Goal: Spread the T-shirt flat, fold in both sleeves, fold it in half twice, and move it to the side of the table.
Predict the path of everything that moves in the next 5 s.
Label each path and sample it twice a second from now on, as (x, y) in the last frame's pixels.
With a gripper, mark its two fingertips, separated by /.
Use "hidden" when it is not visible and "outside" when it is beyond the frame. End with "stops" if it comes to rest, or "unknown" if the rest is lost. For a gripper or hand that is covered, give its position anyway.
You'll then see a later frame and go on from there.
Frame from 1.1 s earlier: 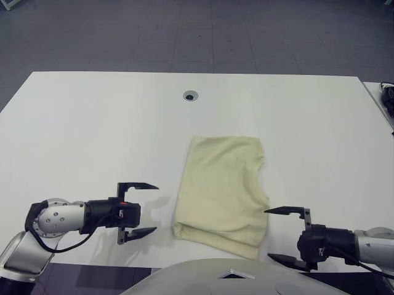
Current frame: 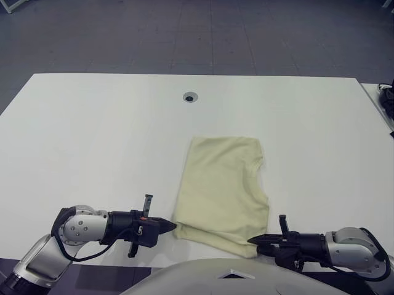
pale yellow T-shirt: (223, 195) (223, 195) (223, 195) (223, 195) (222, 195) (218, 202) (215, 208) (214, 200) (215, 183) (211, 173) (205, 171)
left gripper: (177, 225)/(176, 227) (178, 214)/(174, 231) (180, 207)/(174, 235) (185, 218)/(181, 237) (182, 224)/(180, 228) (172, 233)/(171, 238) (163, 243)/(161, 247) (164, 215)/(162, 219) (172, 162)/(170, 166) (172, 154)/(171, 157) (168, 143)/(170, 152)
right gripper: (247, 241)/(250, 245) (247, 241)/(250, 245) (247, 241)/(249, 244) (247, 240)/(249, 244) (248, 238)/(250, 242) (256, 236)/(259, 241) (264, 234)/(267, 239) (262, 203)/(265, 208) (253, 152)/(255, 157) (241, 136)/(243, 141) (250, 108)/(243, 120)

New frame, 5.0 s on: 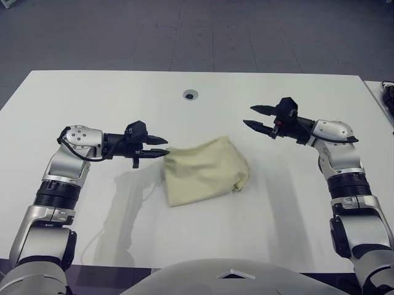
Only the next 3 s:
pale yellow T-shirt: (205, 171) (205, 171) (203, 167) (257, 143) (277, 160) (297, 177) (317, 194)
left gripper: (168, 143)/(170, 152) (128, 95)/(147, 116) (137, 96)/(163, 128) (145, 108)/(171, 140) (151, 113)/(180, 141) (156, 119)/(189, 142) (161, 124)/(198, 144)
right gripper: (250, 108)/(243, 120) (224, 114)/(217, 146) (188, 132)/(191, 163) (254, 109)/(247, 138) (284, 113)/(296, 135) (315, 118)/(345, 131) (345, 122)/(393, 127)

